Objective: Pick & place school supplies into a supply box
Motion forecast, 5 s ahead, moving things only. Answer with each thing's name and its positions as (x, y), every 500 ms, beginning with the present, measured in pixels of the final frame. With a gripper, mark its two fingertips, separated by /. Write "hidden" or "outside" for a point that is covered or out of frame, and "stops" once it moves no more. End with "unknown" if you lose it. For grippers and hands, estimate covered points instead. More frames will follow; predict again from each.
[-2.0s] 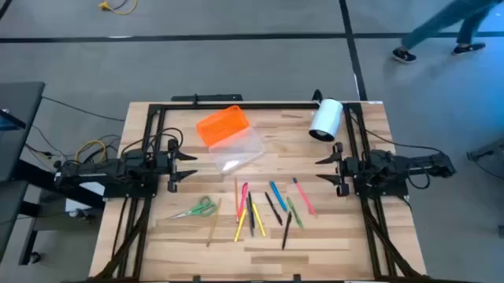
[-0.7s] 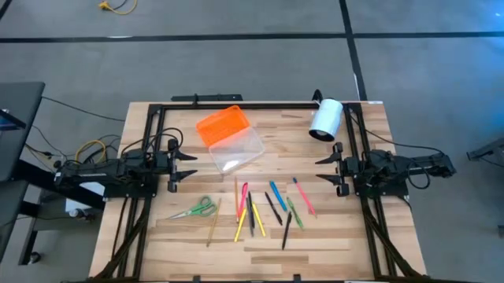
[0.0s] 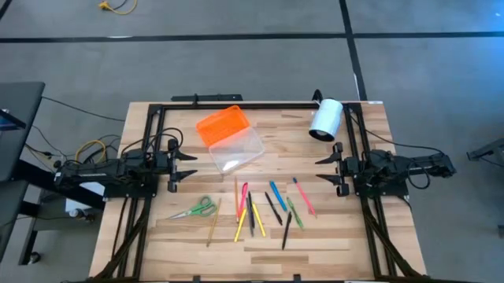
robot's left gripper: (198, 159)/(198, 170) (198, 159)/(198, 170) (198, 159)/(197, 169) (197, 156)/(198, 166) (190, 152)/(189, 164) (185, 142)/(185, 156) (219, 168)/(216, 180) (208, 192)/(208, 203) (209, 202)/(210, 213) (206, 202)/(207, 212) (204, 199)/(205, 209)
robot's right gripper: (315, 175)/(314, 164) (315, 175)/(314, 164) (316, 171)/(316, 160) (318, 167)/(317, 156) (325, 170)/(322, 159) (328, 163)/(326, 151) (292, 174)/(290, 162) (279, 190)/(277, 178) (275, 196)/(274, 184) stops

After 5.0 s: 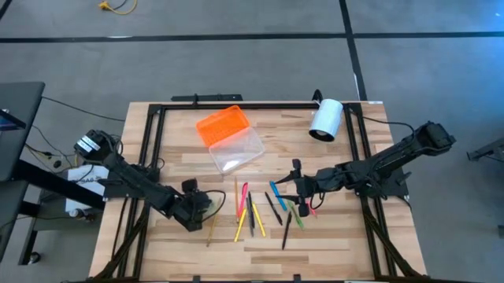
green-handled scissors: (197, 209) (197, 209) (197, 209) (197, 209) (197, 209) (197, 209) (197, 209) (199, 208) (203, 205) (218, 178) (230, 156)
robot's left gripper: (204, 199)/(205, 209) (203, 196)/(204, 206) (201, 197)/(203, 207) (201, 202)/(202, 206) (201, 201)/(201, 206) (202, 201)/(202, 205) (202, 201)/(203, 205) (207, 201)/(208, 205) (212, 197)/(212, 201) (228, 172)/(228, 176) (244, 143)/(245, 146)

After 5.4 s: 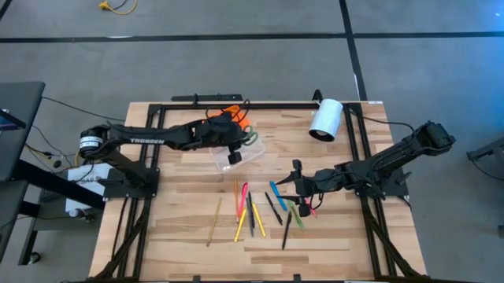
green-handled scissors: (240, 139) (241, 142) (239, 144) (241, 148) stops
robot's left gripper: (248, 134)/(249, 138) (250, 138)/(251, 142) (245, 138)/(246, 143) (245, 138)/(247, 146) (242, 156)/(242, 165) (228, 185)/(228, 194) (220, 193)/(222, 202) (214, 195)/(217, 205) stops
robot's right gripper: (277, 197)/(275, 185) (278, 199)/(276, 187) (278, 197)/(276, 186) (278, 195)/(277, 184) (284, 185)/(286, 175) (290, 190)/(293, 181) (298, 187)/(303, 179) (296, 192)/(301, 185) (297, 191)/(303, 184) stops

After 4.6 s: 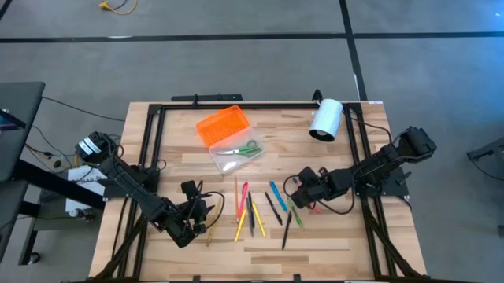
pink pencil with blue eraser: (306, 197) (307, 197) hidden hidden (301, 187) (293, 179) (283, 168) (262, 155) (245, 146) (239, 145) (236, 145)
robot's left gripper: (212, 195)/(215, 205) (212, 195)/(215, 205) (212, 195)/(215, 205) (212, 195)/(215, 204) (212, 195)/(215, 204) (212, 195)/(215, 204) (212, 196)/(215, 205) (210, 200)/(213, 210) (204, 202)/(207, 211) stops
robot's right gripper: (301, 190)/(304, 187) (301, 191)/(303, 187) (301, 189)/(302, 187) (299, 189)/(299, 189) (290, 188)/(290, 188) (285, 183)/(285, 183) (275, 172)/(275, 172) (248, 157)/(248, 157) (230, 147)/(230, 147) (228, 149)/(228, 147) (229, 148)/(229, 143)

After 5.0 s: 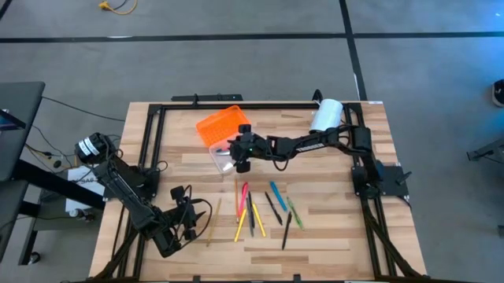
robot's left gripper: (203, 202)/(206, 211) (203, 202)/(206, 211) (203, 202)/(206, 211) (206, 205)/(209, 214) (210, 209)/(212, 218) (214, 208)/(217, 217) (214, 208)/(217, 217) (216, 214)/(219, 222) (209, 216)/(211, 222) stops
robot's right gripper: (229, 148)/(229, 143) (229, 150)/(229, 143) (238, 162)/(238, 156) (250, 185)/(248, 179) (271, 184)/(269, 177) (287, 198)/(287, 191) (292, 208)/(294, 202) (292, 210)/(293, 204) (292, 211)/(293, 205) stops

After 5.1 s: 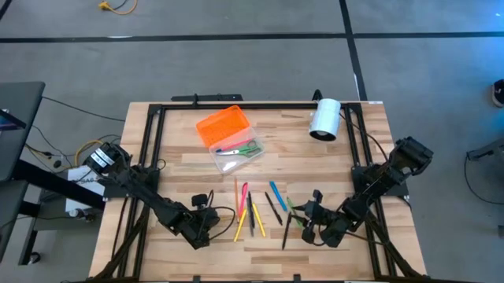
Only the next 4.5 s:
tan wooden pencil: (214, 222) (216, 220) (217, 219) (216, 216) (215, 210) (214, 209) (212, 208) (226, 186) (236, 163) (236, 155)
robot's left gripper: (209, 218)/(209, 219) (209, 218)/(209, 221) (206, 218)/(206, 223) (210, 214)/(210, 214) (207, 196)/(207, 196) (207, 195)/(207, 195) (209, 190)/(209, 190) (220, 167)/(220, 167) (237, 150)/(237, 150) (237, 145)/(237, 145)

